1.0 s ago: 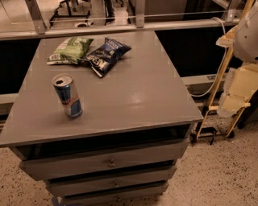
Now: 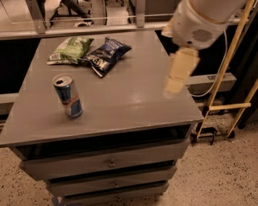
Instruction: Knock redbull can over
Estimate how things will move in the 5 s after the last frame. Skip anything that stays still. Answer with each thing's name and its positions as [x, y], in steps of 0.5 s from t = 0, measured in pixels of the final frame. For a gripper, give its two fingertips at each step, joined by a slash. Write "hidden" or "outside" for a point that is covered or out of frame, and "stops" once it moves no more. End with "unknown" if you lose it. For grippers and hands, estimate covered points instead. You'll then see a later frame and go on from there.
robot gripper: [168, 96]/[163, 33] [104, 85]/[101, 26] [93, 85]/[84, 24] [94, 94]/[82, 36] [91, 106]/[83, 50] [88, 114]/[86, 60] [85, 121]/[89, 69] [74, 129]/[75, 78] [69, 133]/[68, 82] [69, 133]/[68, 82] [67, 129]/[67, 79]

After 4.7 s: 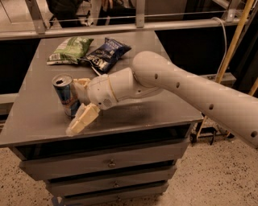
blue and silver Red Bull can: [67, 97] [67, 97] [67, 97] [65, 96] [62, 96] [61, 90] [55, 91] [44, 96] [30, 99] [24, 101] [29, 100]
robot gripper: [69, 133]/[68, 82] [65, 126]/[66, 77] [61, 120]/[64, 72] [58, 113]/[61, 78] [54, 106]/[57, 84] [56, 102]/[56, 81] [52, 104]/[52, 84] [45, 109]/[44, 89] [34, 113]/[31, 92] [27, 112]/[22, 87] [30, 106]/[26, 68]

